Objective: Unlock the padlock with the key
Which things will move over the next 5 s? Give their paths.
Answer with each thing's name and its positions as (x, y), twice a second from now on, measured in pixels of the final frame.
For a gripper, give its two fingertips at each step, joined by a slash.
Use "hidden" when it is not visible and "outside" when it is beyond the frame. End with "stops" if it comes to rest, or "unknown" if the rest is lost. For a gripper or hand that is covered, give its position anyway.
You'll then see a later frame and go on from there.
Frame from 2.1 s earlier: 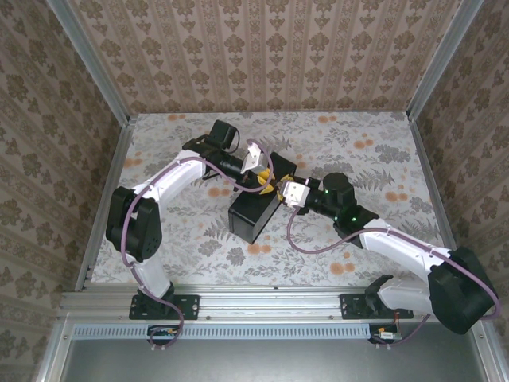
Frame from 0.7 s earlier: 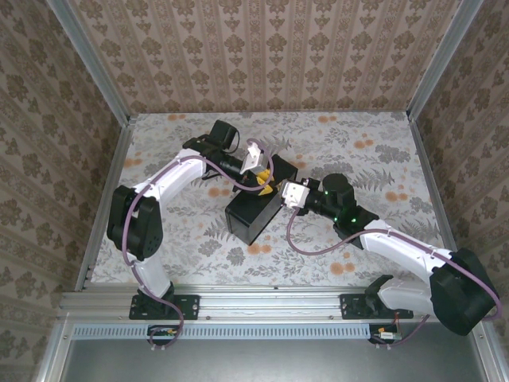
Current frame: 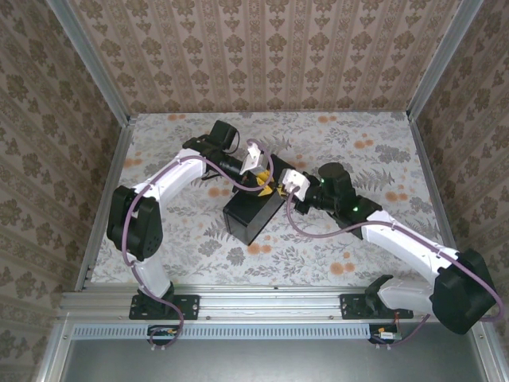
black box with Starry Night lid: (259, 200) (258, 201) (258, 202) (258, 201) (258, 198) (261, 195) (268, 192) (275, 189) stops
small brass padlock: (270, 184) (271, 187) (266, 190) (264, 190) (265, 187) (268, 181) (273, 177) (278, 173) (277, 176) (275, 173) (272, 167)
small silver key on ring: (278, 189) (279, 193) (278, 197) (273, 199) (270, 200) hidden hidden hidden hidden hidden hidden
robot's left gripper: (273, 184)/(271, 190) (275, 182)/(272, 194) (265, 160)/(266, 175) (231, 162)/(241, 167) (237, 170)/(246, 175) (242, 171)/(249, 177) (251, 178)/(257, 185) (252, 180)/(258, 186) (257, 175)/(264, 181) stops
robot's right gripper: (278, 188)/(278, 188) (278, 193)/(281, 188) (276, 186)/(282, 175) (266, 203)/(268, 188) (266, 197)/(267, 186) (271, 186)/(273, 179) (272, 179)/(273, 176) (278, 170)/(279, 168) (278, 175)/(280, 175) (275, 174)/(278, 175) (272, 165)/(275, 166)

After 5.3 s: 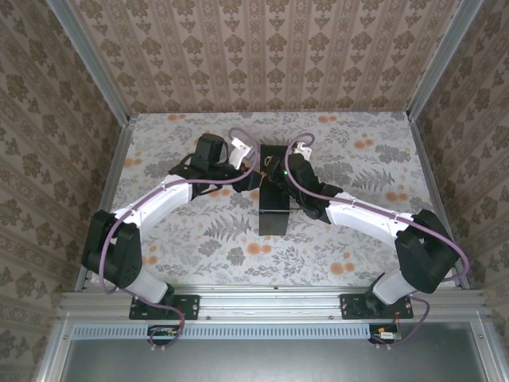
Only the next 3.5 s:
black box with Starry Night lid: (274, 190) (274, 190) (269, 188) (263, 186) (257, 184) (248, 185) (240, 186) (235, 186)
robot's left gripper: (259, 176)/(264, 179) (260, 177)/(265, 181) (258, 178)/(263, 181) (256, 182)/(261, 186) (247, 176)/(252, 178) (247, 173)/(253, 175) (251, 176)/(257, 179) (177, 166)/(203, 167)
robot's right gripper: (274, 159)/(277, 161) (337, 164)/(339, 165) (331, 187)/(341, 191) (290, 192)/(290, 192) (264, 190)/(265, 190) (265, 193)/(268, 194) (265, 187)/(268, 189) (315, 156)/(340, 160)

